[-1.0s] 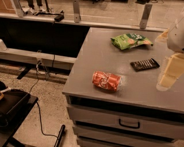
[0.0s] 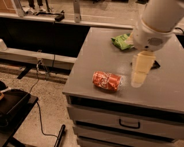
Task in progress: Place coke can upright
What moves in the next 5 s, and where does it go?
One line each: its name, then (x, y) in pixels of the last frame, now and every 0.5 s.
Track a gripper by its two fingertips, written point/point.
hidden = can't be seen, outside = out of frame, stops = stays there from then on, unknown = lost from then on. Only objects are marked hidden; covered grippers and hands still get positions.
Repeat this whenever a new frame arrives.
red coke can: (107, 81) (107, 81) (107, 81) (107, 81) (107, 81) (109, 83) (113, 75) (118, 66) (120, 60) (119, 59) (115, 62)
robot gripper: (136, 85)/(126, 42) (117, 91)/(111, 51) (106, 98)/(103, 58) (102, 96)/(102, 63) (98, 94)/(101, 68) (98, 91)/(101, 74) (103, 81)/(107, 66) (107, 70)/(112, 56) (109, 62)/(114, 49) (108, 60)/(113, 48) (106, 61)/(111, 51)

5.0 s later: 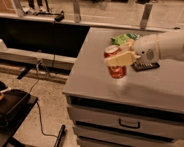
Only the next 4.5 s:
red coke can: (115, 62) (112, 66) (110, 70) (108, 70) (108, 70) (109, 71) stops
robot gripper: (106, 61)/(111, 51) (104, 64)/(109, 54) (102, 69)/(107, 58) (101, 69)/(106, 57) (102, 70)/(106, 58) (103, 72)/(107, 60) (104, 73)/(108, 60) (108, 76)/(113, 57) (119, 81)/(124, 49) (124, 79)/(130, 47)

